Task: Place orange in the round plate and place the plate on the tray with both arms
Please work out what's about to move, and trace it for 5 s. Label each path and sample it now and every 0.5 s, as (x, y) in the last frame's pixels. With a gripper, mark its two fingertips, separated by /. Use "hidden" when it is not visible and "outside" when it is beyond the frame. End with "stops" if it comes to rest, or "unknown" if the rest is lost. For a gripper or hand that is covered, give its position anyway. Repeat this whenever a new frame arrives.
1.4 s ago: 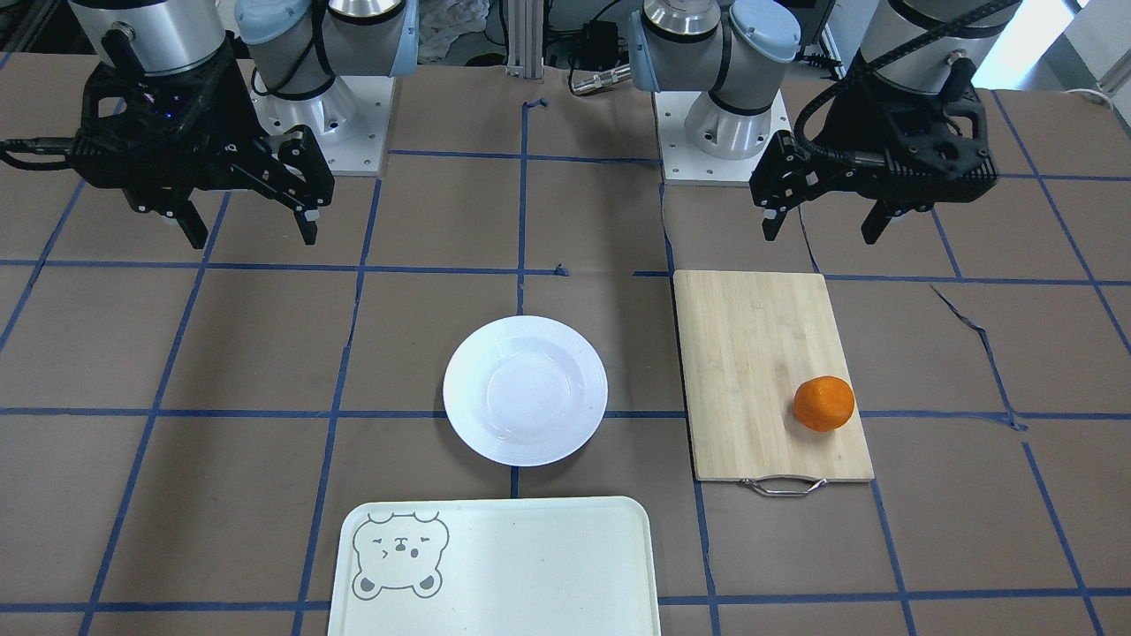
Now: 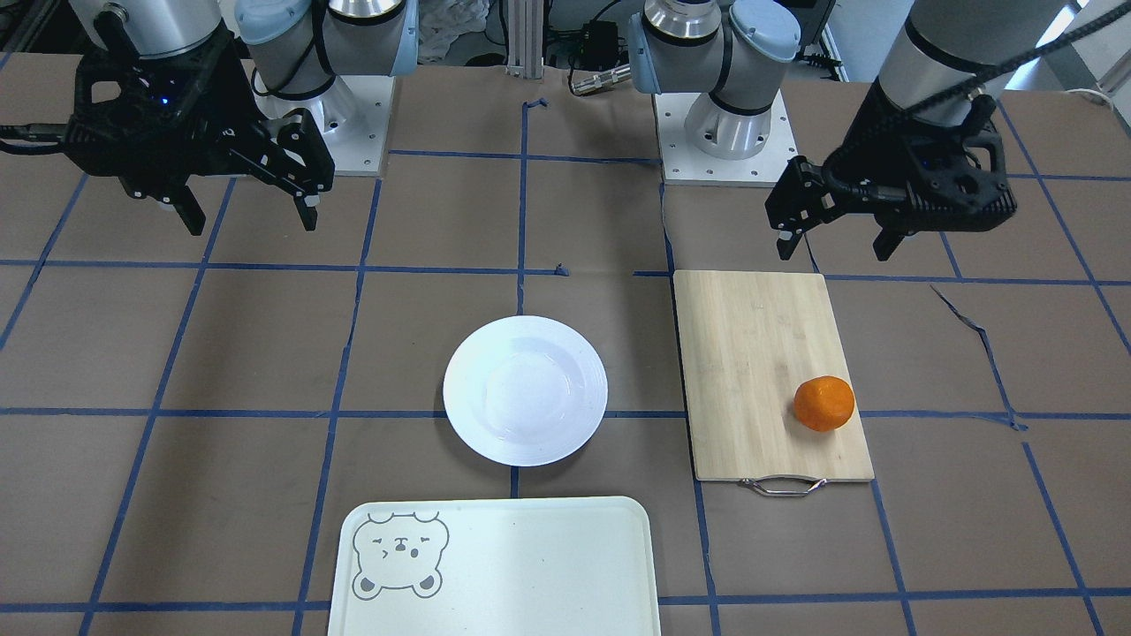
orange: (823, 403) (823, 403) (823, 403) (825, 405) (830, 415) (762, 419) (648, 407) (547, 394) (539, 390) stops
robot's left gripper: (872, 253)/(784, 253) (882, 322)/(809, 324) (873, 371)/(808, 371) (857, 388)/(799, 384) (858, 400)/(813, 396) (790, 398)/(745, 400) (638, 391)/(597, 411) (557, 365)/(518, 384) (566, 366)/(513, 393) (668, 378)/(609, 404) (774, 340)/(702, 353)
robot's right gripper: (309, 225)/(206, 229) (307, 234)/(203, 239) (303, 236)/(199, 240) (302, 236)/(198, 240) (300, 238)/(197, 242) (296, 241)/(192, 244) (297, 241)/(192, 244) (296, 241)/(192, 243) (298, 242)/(195, 245) (349, 266)/(261, 281) (415, 324)/(347, 343)

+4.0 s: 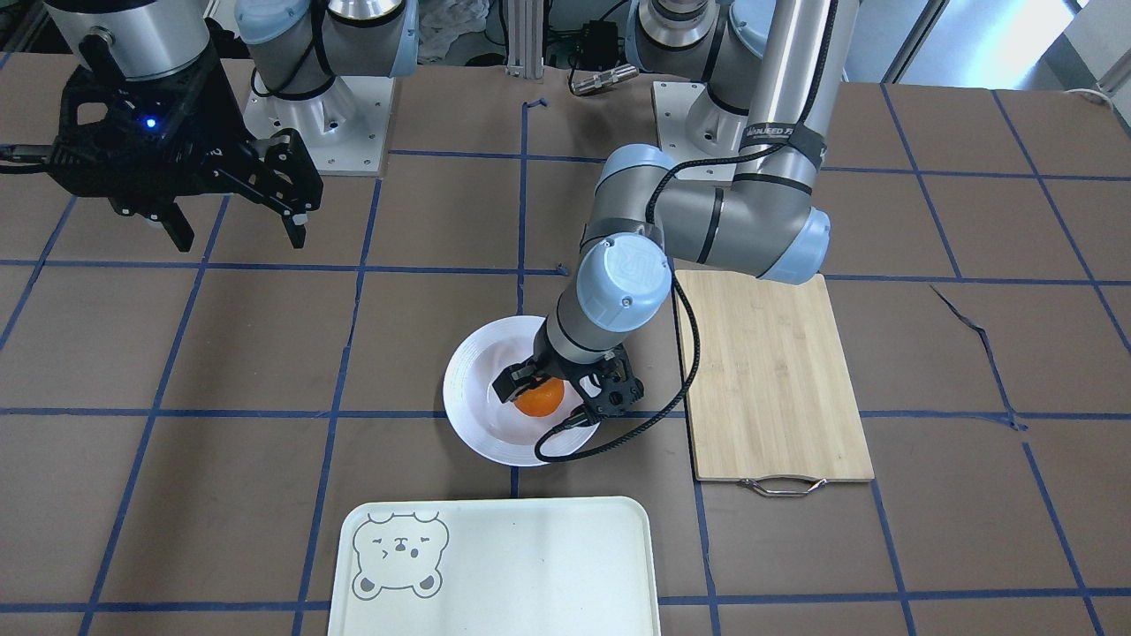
orange: (539, 390) (538, 390) (538, 389) (537, 389) (537, 389) (537, 389) (537, 389) (537, 389) (539, 395) (547, 419) (554, 435)
robot's left gripper: (566, 366)/(513, 393) (668, 378)/(609, 404) (774, 340)/(702, 353) (807, 293)/(725, 298) (811, 256)/(728, 260) (811, 239)/(730, 245) stops
robot's right gripper: (298, 242)/(195, 245) (349, 266)/(261, 281) (415, 324)/(347, 343) (468, 344)/(414, 360) (496, 361)/(447, 372) (497, 368)/(450, 371) (496, 373)/(458, 371) (488, 375)/(469, 374) (482, 380)/(474, 380) (476, 402)/(469, 402) (473, 406)/(468, 406)

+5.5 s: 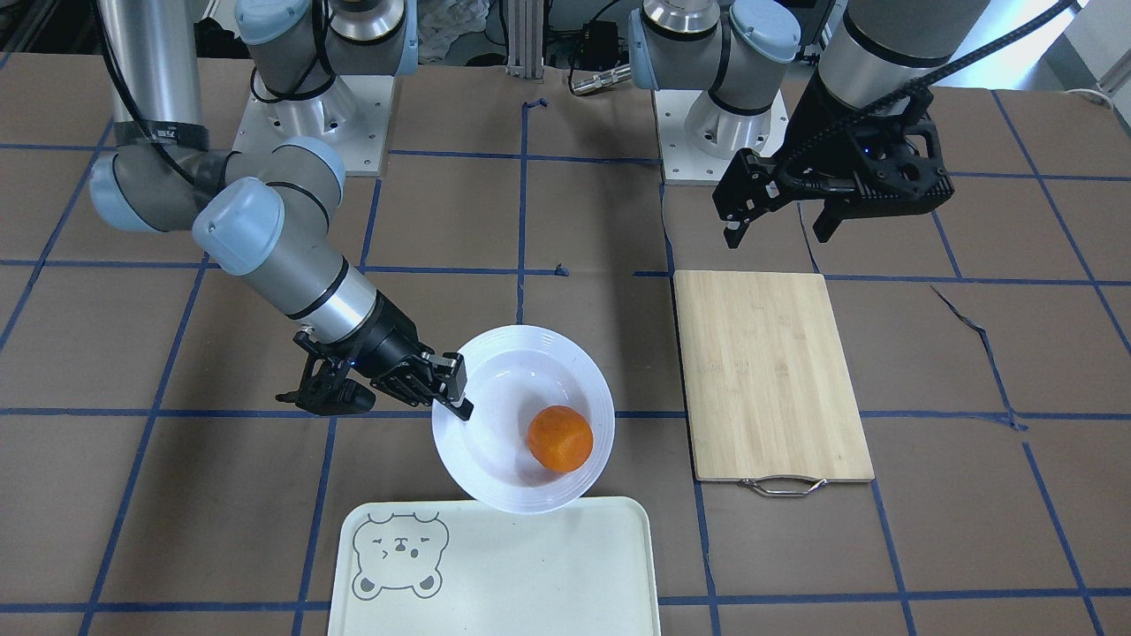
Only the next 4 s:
orange: (560, 438) (545, 503) (529, 568) (520, 599) stops
white round plate: (523, 419) (507, 480) (490, 541) (483, 570) stops
robot's right gripper: (469, 415)/(463, 415) (471, 510)/(465, 512) (419, 586)/(413, 586) (424, 583)/(419, 583) (428, 579)/(422, 579) (416, 580)/(376, 577) (310, 550)/(236, 555) (242, 361)/(149, 361) (288, 258)/(193, 257)

